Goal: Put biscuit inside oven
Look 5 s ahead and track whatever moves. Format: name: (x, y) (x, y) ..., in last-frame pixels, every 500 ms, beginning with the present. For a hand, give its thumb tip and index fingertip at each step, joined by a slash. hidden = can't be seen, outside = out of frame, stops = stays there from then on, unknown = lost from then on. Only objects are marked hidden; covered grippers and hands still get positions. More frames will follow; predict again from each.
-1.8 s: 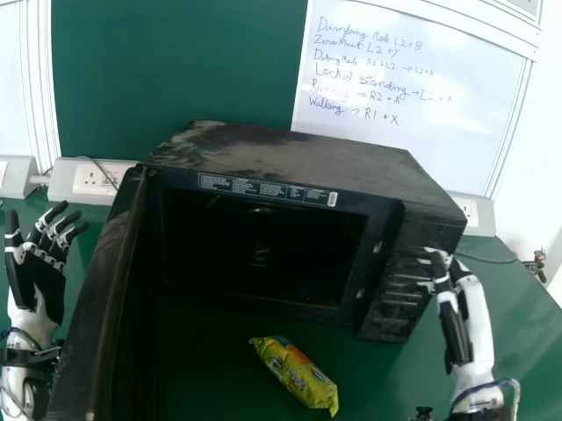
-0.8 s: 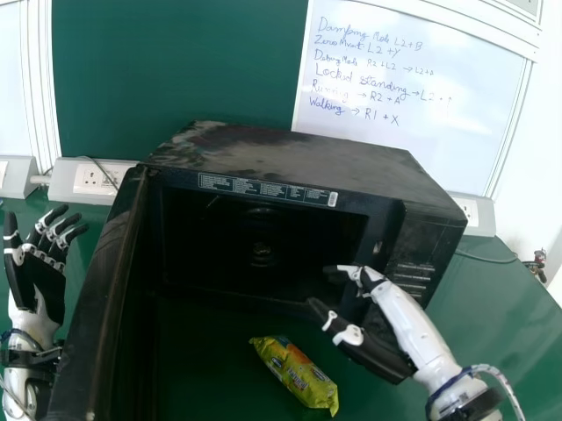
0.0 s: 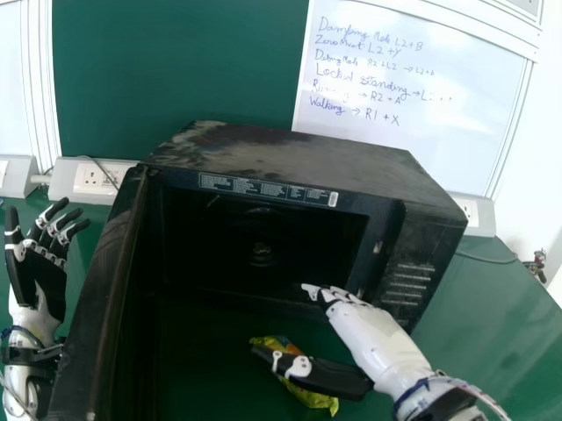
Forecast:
left robot hand: (11, 208)/(67, 200) (10, 202)/(67, 195) (8, 197)/(67, 191) (7, 193)/(67, 188) (8, 191)/(68, 187) stops
right robot hand: (253, 348)/(295, 288) (253, 368)/(293, 304) (265, 381)/(306, 317) (266, 390)/(309, 326) (257, 397)/(300, 332) (259, 408)/(303, 347) (263, 417)/(307, 360) (273, 418)/(318, 361) (277, 412)/(322, 358) (270, 408)/(316, 358) (268, 405)/(314, 357)

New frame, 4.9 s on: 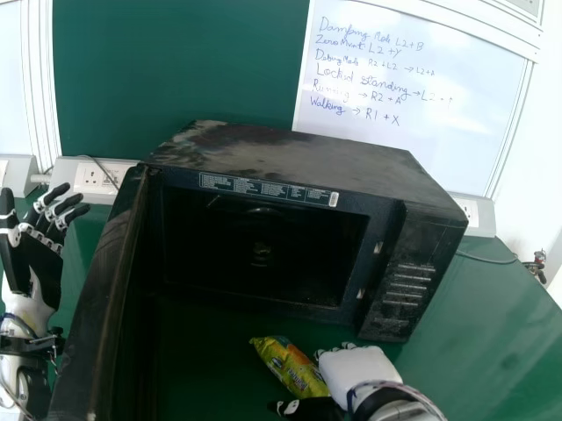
yellow biscuit packet: (296, 373) (296, 373) (296, 372) (295, 371) (295, 370) (290, 374) (289, 374) (288, 374) (287, 374) stops
right robot hand: (268, 405)/(313, 357) (270, 403)/(315, 355) (272, 405)/(315, 357) (271, 405)/(314, 359) (274, 402)/(314, 363) (272, 402)/(312, 364) (269, 401)/(308, 363) (267, 393)/(305, 360) (267, 389)/(302, 358) (266, 386)/(298, 356) (264, 382)/(293, 353)

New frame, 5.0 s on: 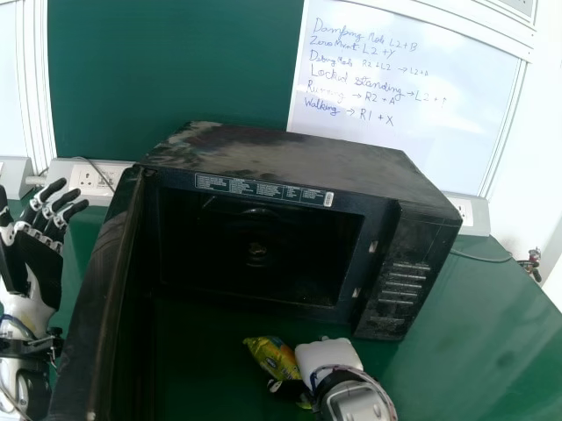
yellow biscuit packet: (284, 373) (285, 372) (288, 372) (288, 373) (290, 375) (289, 365) (287, 347) (285, 328) (282, 313) (280, 299) (277, 285)
right robot hand: (264, 382)/(293, 353) (266, 375)/(294, 353) (268, 371)/(298, 352) (268, 373)/(298, 353) (268, 375)/(299, 355) (267, 364)/(299, 344) (265, 345)/(296, 325) (263, 326)/(294, 306) (261, 311)/(291, 291) (259, 298)/(287, 278) (256, 284)/(284, 265)

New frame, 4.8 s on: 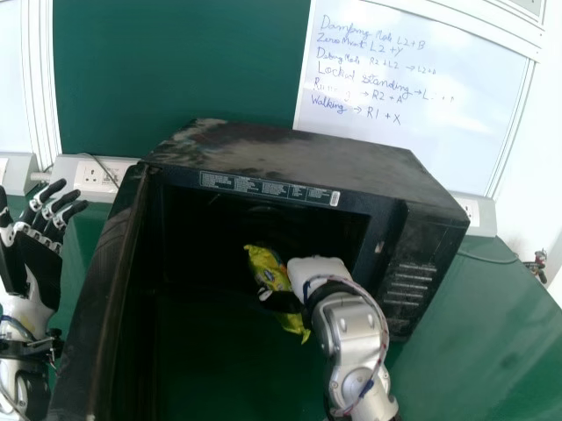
yellow biscuit packet: (278, 290) (275, 277) (272, 264) (268, 252) (265, 240) (258, 257) (254, 267) stops
left robot hand: (1, 186)/(64, 182) (1, 186)/(65, 182) (1, 187)/(66, 182) (0, 189)/(65, 183) (0, 190)/(64, 184) (0, 196)/(62, 183) (0, 200)/(61, 182) (0, 199)/(61, 181) (0, 196)/(62, 181) (0, 193)/(63, 181) (0, 191)/(63, 181)
right robot hand: (257, 289)/(285, 270) (255, 275)/(282, 257) (252, 262)/(279, 245) (249, 249)/(275, 233) (246, 236)/(271, 222) (256, 230)/(281, 218) (264, 227)/(289, 216) (266, 229)/(292, 217) (262, 233)/(288, 222) (258, 237)/(284, 226) (259, 242)/(285, 230)

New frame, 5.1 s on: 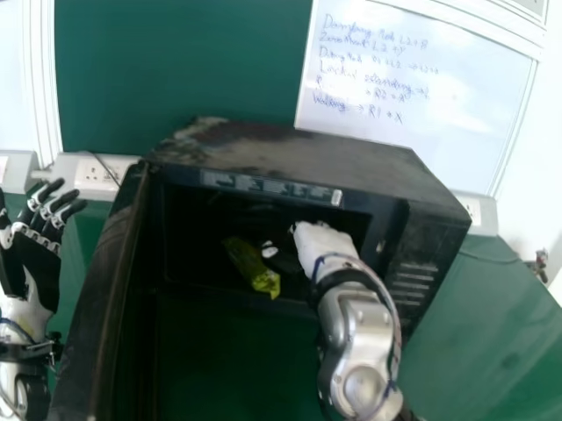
black microwave oven door: (109, 318) (109, 318) (109, 318) (109, 318) (113, 318) (116, 319) (128, 319) (169, 319) (221, 305) (252, 287) (263, 261)
left robot hand: (0, 190)/(62, 181) (1, 189)/(64, 182) (4, 189)/(70, 186) (12, 203)/(74, 199) (21, 209)/(84, 207) (30, 215)/(93, 215) (40, 222)/(103, 223) (54, 231)/(115, 229) (78, 237)/(138, 238) (112, 234)/(169, 238) (151, 235)/(199, 244)
right robot hand: (261, 244)/(287, 231) (264, 264)/(287, 257) (275, 276)/(299, 265) (318, 270)/(328, 275) (357, 272)/(365, 279) (397, 274)/(402, 282) (430, 276)/(432, 286) (436, 280)/(436, 290) (438, 283)/(440, 293) (440, 285)/(442, 295) (440, 289)/(443, 297)

